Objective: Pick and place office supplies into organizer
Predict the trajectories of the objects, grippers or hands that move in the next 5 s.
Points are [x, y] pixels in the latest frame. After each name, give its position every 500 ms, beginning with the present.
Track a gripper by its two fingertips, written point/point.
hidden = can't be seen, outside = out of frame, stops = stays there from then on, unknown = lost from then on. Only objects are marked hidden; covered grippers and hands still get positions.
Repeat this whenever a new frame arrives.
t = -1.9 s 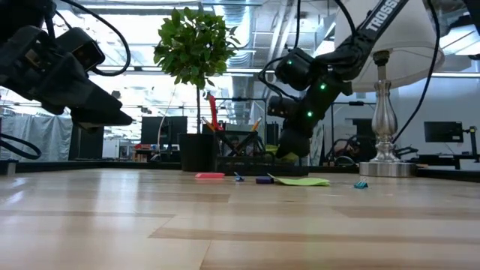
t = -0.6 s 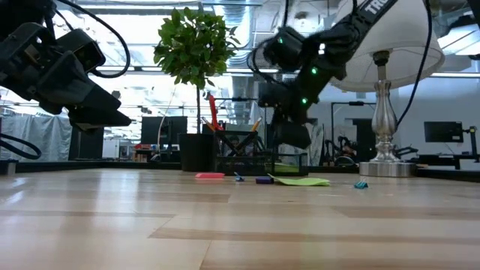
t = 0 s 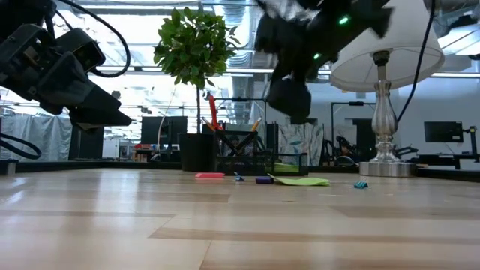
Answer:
teal binder clip: [361, 184] [361, 184] [361, 184] [361, 184] [361, 184] [360, 184] [357, 182] [354, 179] [332, 164] [280, 131] [251, 130]
robot's left gripper: [131, 121]/[121, 107] [137, 107]/[124, 95] [146, 74]/[131, 61] [144, 79]/[130, 69] [144, 79]/[130, 69] [144, 80]/[130, 69] [144, 80]/[130, 70] [144, 81]/[130, 71] stops
robot's right gripper: [267, 101]/[271, 82] [276, 88]/[290, 79] [342, 137]/[351, 134] [367, 166]/[379, 162] [363, 188]/[374, 185] [358, 189]/[367, 184] [353, 191]/[360, 187] [355, 187]/[355, 187] [326, 152]/[326, 152] [270, 108]/[270, 108] [240, 133]/[240, 133]

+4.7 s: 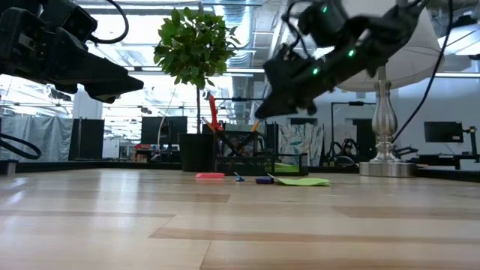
teal binder clip: [259, 118] [245, 138] [237, 150] [240, 158] [245, 170] stops
robot's left gripper: [143, 84]/[129, 74] [143, 84]/[129, 74] [143, 85]/[128, 75] [143, 85]/[128, 75] [143, 84]/[128, 75] [145, 86]/[132, 77] [143, 84]/[129, 75] [167, 77]/[155, 66] [200, 89]/[185, 85] [253, 105]/[239, 94] [239, 153]/[228, 159]
robot's right gripper: [256, 117]/[256, 117] [232, 139]/[232, 139] [236, 149]/[236, 149] [237, 150]/[237, 150] [234, 150]/[240, 150] [243, 122]/[248, 124] [351, 113]/[351, 117] [386, 161]/[388, 158] [376, 188]/[379, 182] [379, 188]/[382, 182] [385, 189]/[387, 183]

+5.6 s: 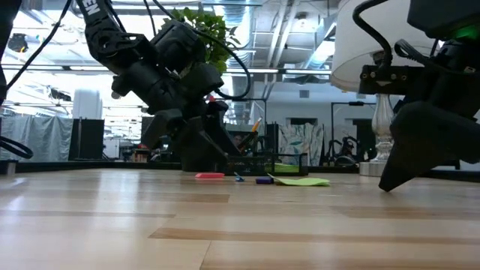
robot's left gripper: [239, 155]/[228, 163] [253, 184]/[244, 194] [244, 192]/[235, 201] [236, 196]/[227, 204] [216, 189]/[206, 197] [224, 186]/[214, 194] [234, 181]/[224, 189] [230, 184]/[228, 186] [232, 179]/[232, 179] [229, 182]/[229, 182] [228, 180]/[224, 185]

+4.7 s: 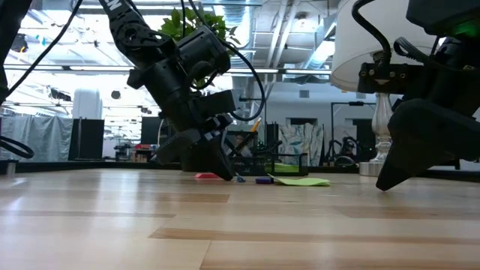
blue binder clip: [240, 178] [241, 179] [241, 179] [241, 179] [241, 179] [241, 179] [244, 176] [236, 154] [237, 151] [238, 159] [239, 170]
robot's left gripper: [226, 183]/[225, 184] [233, 178]/[227, 185] [243, 172]/[236, 179] [245, 169]/[239, 177] [244, 173]/[237, 180] [243, 173]/[239, 178] [242, 174]/[242, 174] [234, 153]/[234, 153] [230, 140]/[230, 140] [232, 146]/[232, 146] [230, 141]/[230, 148]

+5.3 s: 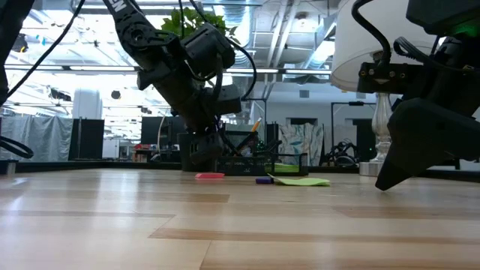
pink eraser: [210, 175] [210, 175] [210, 173] [215, 165] [223, 153] [230, 142] [238, 153] [243, 170] stops
red-handled scissors: hidden [216, 129] [216, 129] hidden hidden hidden hidden [241, 137] stops
robot's left gripper: [225, 144]/[227, 152] [215, 166]/[217, 172] [209, 178]/[211, 183] [207, 186]/[207, 187] [229, 148]/[229, 148] [244, 134]/[244, 134] [237, 138]/[238, 141] [242, 139]/[243, 143] [253, 152]/[253, 152] [259, 149]/[264, 148] [251, 151]/[259, 148]

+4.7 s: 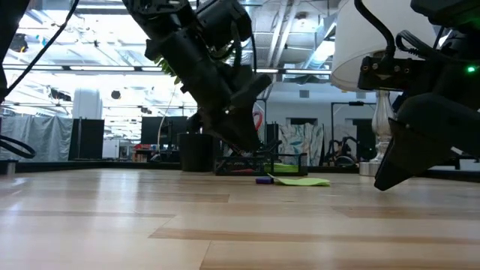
purple eraser: [265, 180] [265, 180] [265, 180] [265, 180] [261, 180] [255, 179] [249, 178] [242, 178] [236, 178] stops
curled green sticky notes: [301, 181] [301, 181] [301, 181] [301, 181] [297, 180] [290, 179] [285, 179] stops
robot's left gripper: [252, 150]/[259, 148] [250, 149]/[259, 146] [238, 137]/[247, 135] [192, 31]/[200, 27] outside outside outside outside stops
robot's right gripper: [379, 186]/[379, 180] [389, 187]/[387, 181] [391, 176]/[388, 170] [306, 156]/[300, 148] [290, 150]/[279, 144] [269, 185]/[257, 177] [258, 180]/[247, 173] [253, 180]/[241, 173] [243, 195]/[236, 191] [236, 182]/[236, 182] [240, 183]/[231, 178]

